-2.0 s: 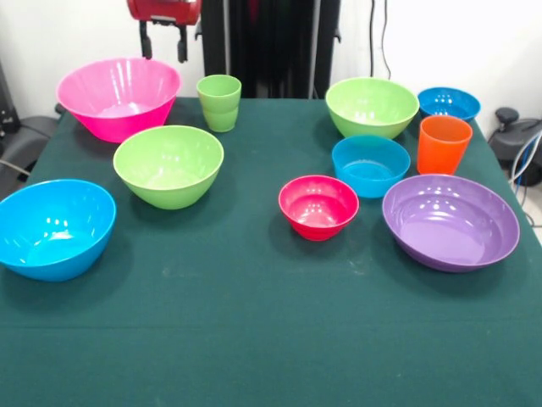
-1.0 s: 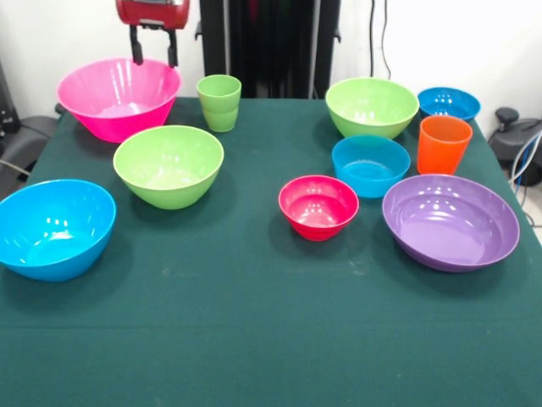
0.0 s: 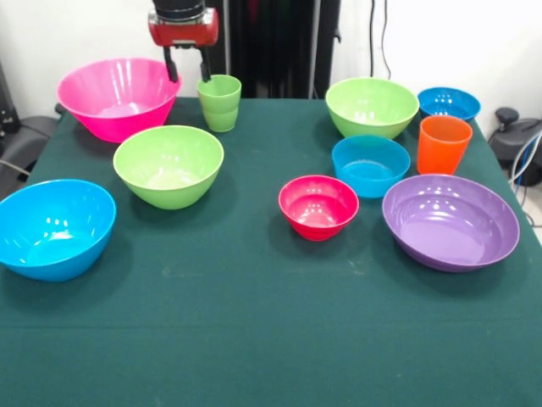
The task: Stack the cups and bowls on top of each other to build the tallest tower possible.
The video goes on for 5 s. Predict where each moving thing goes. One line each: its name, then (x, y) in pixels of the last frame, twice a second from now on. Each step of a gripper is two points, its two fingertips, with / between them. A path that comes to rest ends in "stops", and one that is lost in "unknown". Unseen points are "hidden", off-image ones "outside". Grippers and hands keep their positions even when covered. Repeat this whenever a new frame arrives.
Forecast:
large pink bowl: (119, 99) (121, 94) (116, 88) (104, 94) stops
gripper: (204, 81)/(180, 81) (216, 93)/(192, 94) (205, 97)/(182, 97) (175, 86)/(151, 85) (145, 71)/(120, 67) (155, 74)/(130, 71) (188, 86)/(163, 85) (206, 97)/(182, 97) (197, 98)/(172, 98) (149, 57)/(123, 52) (129, 22)/(102, 13)

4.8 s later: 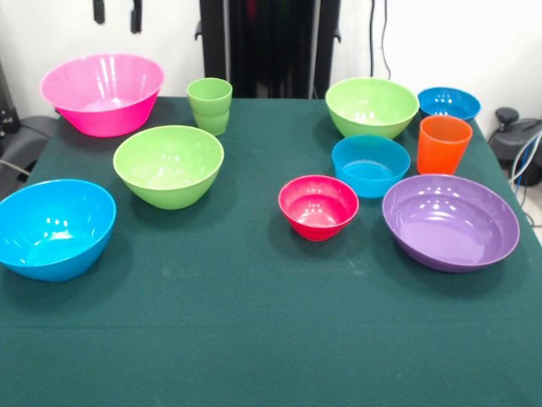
large pink bowl: (102, 95) (102, 95) (102, 95) (102, 95) (102, 95) (102, 95) (102, 95) (106, 91) (118, 86) (129, 81) (98, 92)
gripper: (128, 22)/(101, 13) (149, 33)/(122, 25) (161, 38)/(135, 31) (163, 47)/(139, 40) (163, 59)/(139, 52) (159, 69)/(135, 62) (161, 80)/(138, 74) (171, 88)/(149, 83) (182, 96)/(160, 92) (178, 97)/(156, 92) (144, 79)/(121, 72)

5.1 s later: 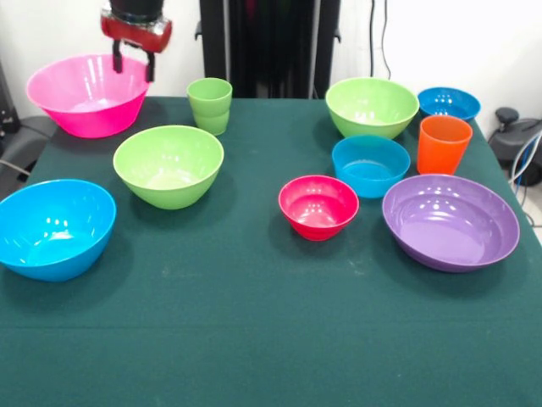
large pink bowl: (89, 96) (89, 96) (89, 96) (89, 96) (89, 96) (90, 95) (100, 89) (104, 87) (94, 93) stops
gripper: (146, 81)/(123, 73) (121, 60)/(98, 50) (132, 68)/(109, 58) (148, 77)/(125, 69) (154, 79)/(130, 71) (166, 85)/(143, 78) (185, 92)/(163, 86) (192, 96)/(170, 90) (176, 91)/(153, 85) (157, 82)/(134, 74) (161, 84)/(137, 76)

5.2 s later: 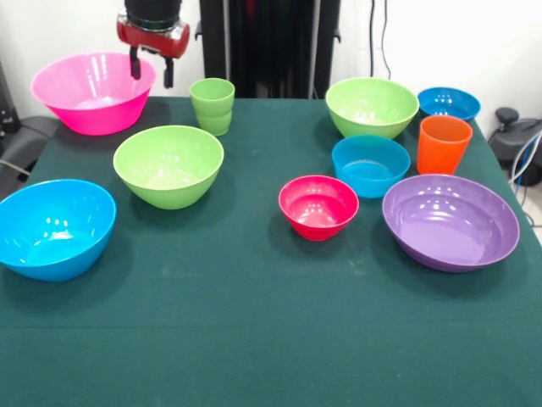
large pink bowl: (94, 93) (94, 93) (94, 93) (94, 93) (97, 92) (108, 86) (119, 79) (121, 74) (105, 83) (98, 89) (94, 91)
gripper: (168, 88)/(145, 81) (176, 92)/(154, 86) (170, 91)/(148, 84) (169, 91)/(147, 84) (179, 97)/(157, 92) (189, 104)/(168, 99) (190, 105)/(171, 100) (177, 102)/(172, 101) (168, 100)/(164, 99) (153, 95)/(152, 94) (143, 90)/(143, 90)

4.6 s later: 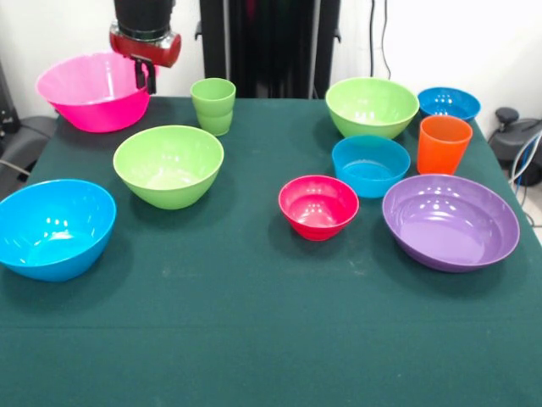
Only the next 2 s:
gripper: (150, 93)/(150, 93) (141, 89)/(141, 89) (143, 88)/(143, 88) (150, 86)/(150, 86) (151, 73)/(151, 73)

